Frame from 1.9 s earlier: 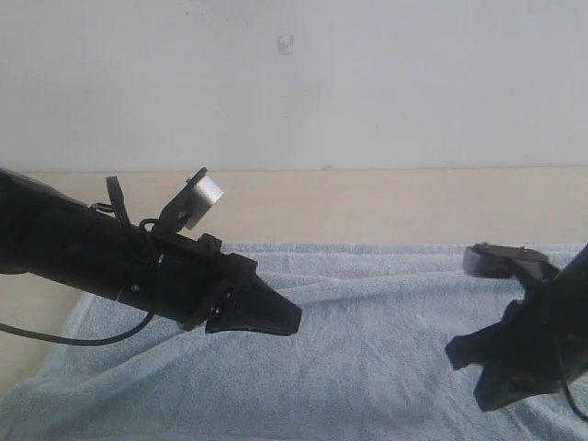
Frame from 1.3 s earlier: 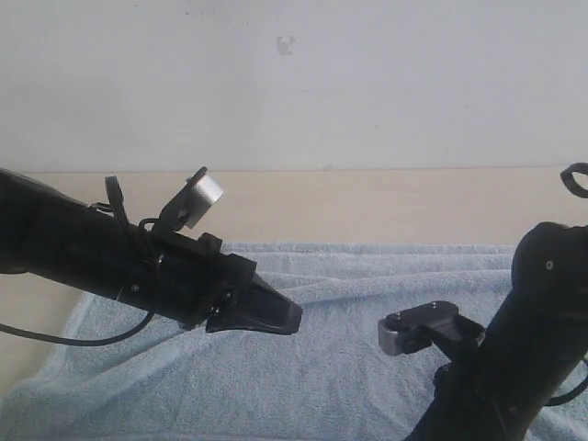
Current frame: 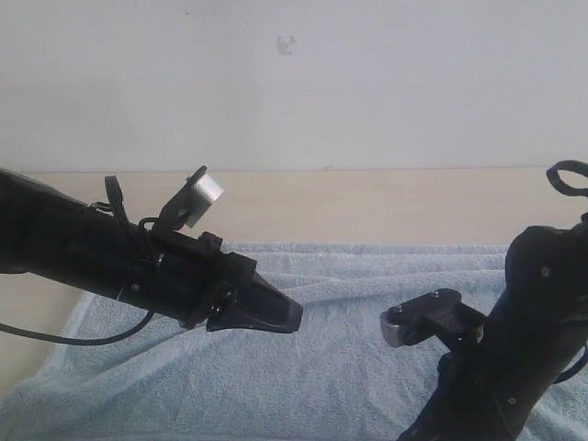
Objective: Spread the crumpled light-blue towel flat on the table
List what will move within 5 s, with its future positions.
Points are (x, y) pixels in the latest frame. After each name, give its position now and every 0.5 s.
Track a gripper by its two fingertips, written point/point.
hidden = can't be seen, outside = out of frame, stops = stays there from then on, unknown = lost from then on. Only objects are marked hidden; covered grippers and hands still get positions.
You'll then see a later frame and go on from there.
robot's left gripper: (300, 321)/(303, 321) (300, 321)/(303, 321) (300, 321)/(303, 321) (300, 321)/(303, 321) (300, 321)/(303, 321) (262, 321)/(264, 321) (214, 264)/(216, 264) (226, 241)/(228, 241) stops
robot's right gripper: outside (446, 439)/(446, 439) outside outside outside outside outside outside outside outside outside

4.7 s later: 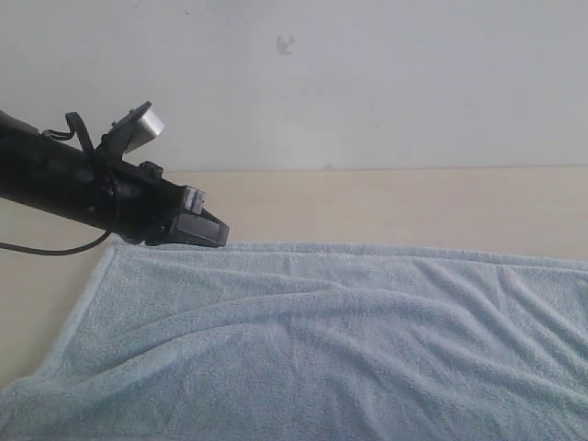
light-blue towel: (329, 351) (329, 351) (329, 351) (330, 349) (331, 345) (332, 340) (332, 334) (332, 328) stops
robot's left gripper: (225, 239)/(228, 239) (223, 242)/(225, 242) (131, 250)/(134, 250) (148, 275)/(151, 275) (110, 222)/(113, 222) (149, 254)/(151, 254) (137, 237)/(139, 238) (124, 160)/(126, 161) (44, 223)/(47, 223) outside outside
robot's right gripper: outside outside outside outside (574, 248)/(574, 248) outside (586, 236)/(586, 236) (585, 204)/(586, 204) (558, 211)/(558, 211) (549, 247)/(549, 247) outside

